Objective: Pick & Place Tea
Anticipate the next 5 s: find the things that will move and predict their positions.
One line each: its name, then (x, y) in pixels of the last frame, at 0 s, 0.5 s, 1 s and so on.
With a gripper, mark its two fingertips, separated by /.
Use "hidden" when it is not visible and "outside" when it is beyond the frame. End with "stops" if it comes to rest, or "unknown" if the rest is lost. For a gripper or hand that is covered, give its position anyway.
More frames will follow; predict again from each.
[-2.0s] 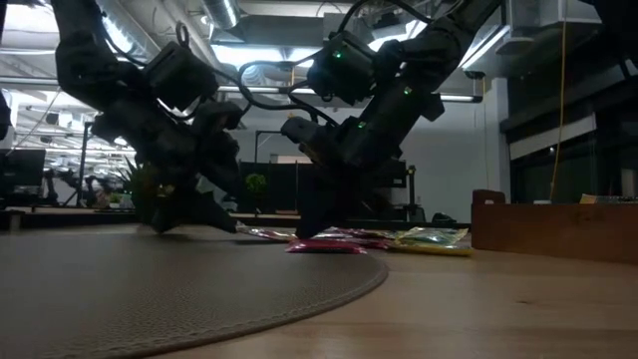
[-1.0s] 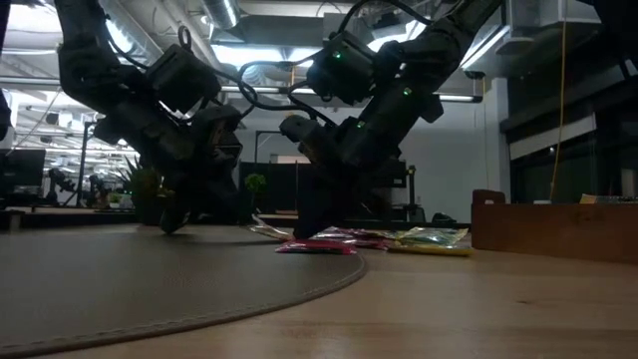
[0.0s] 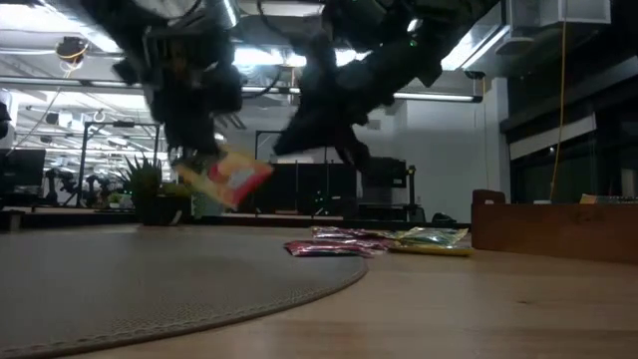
orange tea packet: (225, 177) (249, 137) (248, 132) (245, 131) (243, 131) (277, 114) (298, 74) (296, 56) (298, 51) stops
robot's left gripper: (215, 149)/(215, 149) (249, 109)/(249, 109) (236, 108)/(236, 108) (237, 115)/(236, 110) (243, 89)/(242, 75) (239, 85)/(240, 71) (244, 85)/(245, 72) (280, 55)/(280, 42) (286, 61)/(286, 49) stops
robot's right gripper: (271, 141)/(273, 144) (250, 104)/(260, 129) (254, 113)/(257, 122) (256, 115)/(256, 116) (253, 111)/(253, 112) (301, 104)/(302, 105) (308, 58)/(308, 58) (309, 49)/(309, 49) (310, 46)/(310, 46) stops

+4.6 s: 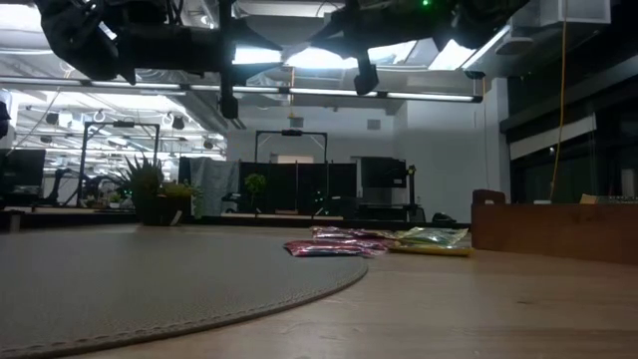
orange tea packet: (297, 50) (296, 49) (296, 47) (295, 46) (292, 46) (273, 47) (267, 46) (289, 44) (303, 43) (327, 43) (444, 49)
robot's left gripper: (284, 63)/(285, 52) (282, 63)/(282, 52) (285, 56)/(285, 46) (292, 49)/(292, 47) (294, 56)/(294, 55) (261, 50)/(261, 50) (247, 60)/(247, 60) (281, 48)/(281, 48) (287, 51)/(288, 49) (287, 56)/(288, 45) (287, 61)/(288, 39)
robot's right gripper: (311, 43)/(311, 43) (309, 43)/(309, 43) (309, 43)/(310, 44) (308, 44)/(308, 45) (294, 43)/(297, 53) (315, 44)/(317, 54) (316, 34)/(318, 46) (321, 37)/(323, 50) (325, 39)/(325, 41) (338, 29)/(338, 30) (457, 36)/(457, 37)

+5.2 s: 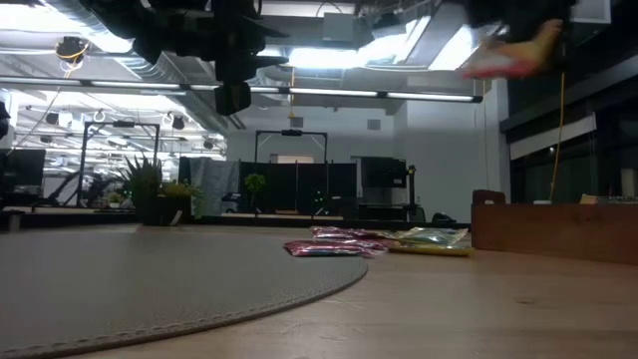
orange tea packet: (512, 53) (580, 120) (622, 172) (623, 196) (623, 214) (626, 224) stops
robot's left gripper: (287, 60)/(288, 39) (287, 61)/(288, 39) (287, 61)/(288, 40) (288, 61)/(288, 40) (288, 62)/(288, 40) (287, 62)/(288, 40) (277, 92)/(278, 75) (265, 108)/(265, 107) (248, 120)/(248, 120) (275, 161)/(275, 161) (297, 232)/(297, 232)
robot's right gripper: (527, 45)/(527, 45) outside outside outside outside (610, 147)/(620, 156) (431, 108)/(446, 128) (335, 128)/(354, 149) (338, 185)/(354, 196) (371, 167)/(382, 174) (406, 185)/(417, 192)

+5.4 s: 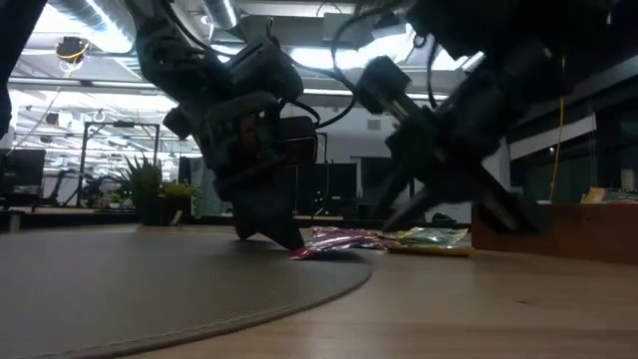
red tea packet: (331, 245) (332, 245) (343, 248) (342, 243) (340, 240) (339, 239) (340, 241) (339, 237) (336, 232) (331, 227) (327, 180)
robot's left gripper: (281, 265)/(281, 265) (292, 259)/(292, 259) (297, 255)/(297, 255) (296, 261)/(296, 260) (292, 263)/(292, 263) (289, 264)/(289, 264) (289, 264)/(289, 264) (288, 264)/(288, 264) (288, 264)/(288, 264) (288, 254)/(288, 252) (286, 139)/(286, 124)
robot's right gripper: (373, 222)/(383, 232) (365, 216)/(396, 245) (361, 223)/(391, 251) (342, 224)/(371, 255) (347, 239)/(354, 246) (348, 240)/(353, 245) (345, 236)/(359, 252) (335, 204)/(353, 226) (340, 210)/(349, 220) (346, 216)/(347, 217) (336, 163)/(336, 164)

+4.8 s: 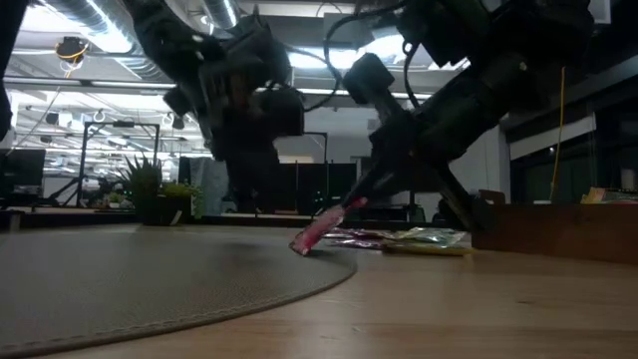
red tea packet: (327, 224) (327, 115) (321, 28) (331, 2) (338, 3) (334, 20) (331, 15) (331, 12) (324, 8) (317, 4) (318, 6)
robot's left gripper: (284, 195)/(284, 188) (271, 96)/(275, 66) (283, 65)/(297, 39) (311, 25)/(315, 3) (312, 14)/outside (315, 16)/outside (318, 6)/outside outside (309, 13)/(309, 12) (304, 3)/(303, 2) (303, 0)/outside
robot's right gripper: (340, 202)/(341, 202) (344, 103)/(344, 103) (339, 17)/(339, 17) outside (347, 13)/(347, 13) (348, 19)/(348, 19) (344, 14)/(344, 14) (344, 14)/(344, 13) outside/(368, 12) outside/(357, 15) outside/(349, 2)

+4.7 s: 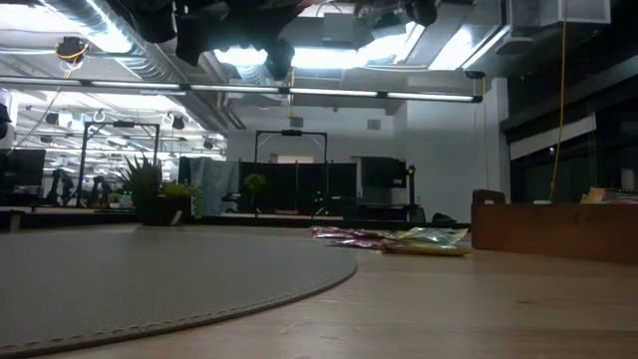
red tea packet: (314, 2) (320, 8) (326, 14) (354, 35) (465, 82) (529, 118) (537, 159) (537, 188) (538, 201) stops
robot's left gripper: (302, 5)/(302, 4) outside (302, 5)/(301, 3) (304, 39)/(301, 31) (303, 68)/(301, 59) (308, 80)/(307, 73) (308, 80)/(307, 73) (309, 84)/(308, 78) stops
robot's right gripper: outside/(350, 1) outside/(344, 0) outside (360, 33)/(360, 33) (470, 77)/(471, 77) (516, 107)/(516, 107) (519, 157)/(519, 157) (522, 185)/(522, 185) (521, 187)/(523, 187) (517, 182)/(524, 180) (424, 101)/(433, 108)

